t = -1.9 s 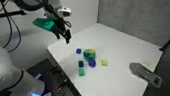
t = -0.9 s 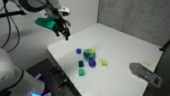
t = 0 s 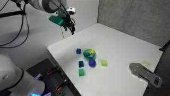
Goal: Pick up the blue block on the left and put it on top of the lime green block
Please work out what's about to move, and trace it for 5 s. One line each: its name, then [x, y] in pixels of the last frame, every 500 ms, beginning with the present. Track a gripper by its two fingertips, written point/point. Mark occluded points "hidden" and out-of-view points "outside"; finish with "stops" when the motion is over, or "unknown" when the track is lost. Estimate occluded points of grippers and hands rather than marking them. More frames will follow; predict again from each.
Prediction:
blue block: [79, 51] [79, 51] [79, 51] [79, 51] [79, 51] [79, 51] [79, 51] [79, 51] [79, 51] [79, 49] [83, 46]
gripper: [73, 35]/[67, 31] [77, 40]/[71, 37] [79, 43]/[73, 42] [79, 44]/[73, 43] [79, 46]/[74, 44] [80, 49]/[74, 48] [81, 51]/[75, 49] [82, 51]/[76, 50] [81, 52]/[76, 50] [81, 50]/[78, 49] [84, 44]/[81, 43]

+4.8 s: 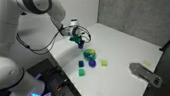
blue block: [80, 46] [88, 47] [95, 47] [98, 52] [101, 56] [103, 59] [105, 60] [104, 59] stops
gripper: [82, 46]/[79, 46] [88, 43]/[85, 42] [96, 48]/[94, 46] [100, 54]/[98, 51] [102, 60]/[100, 56] [105, 61]/[103, 58] [106, 61]/[104, 58] [105, 61]/[103, 58] [106, 58]/[102, 53] [102, 51]/[98, 46] [95, 48]/[90, 43]

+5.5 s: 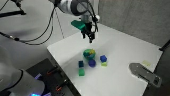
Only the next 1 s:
gripper: [90, 43]/[85, 39] [86, 35]/[79, 31] [84, 31]/[76, 28]

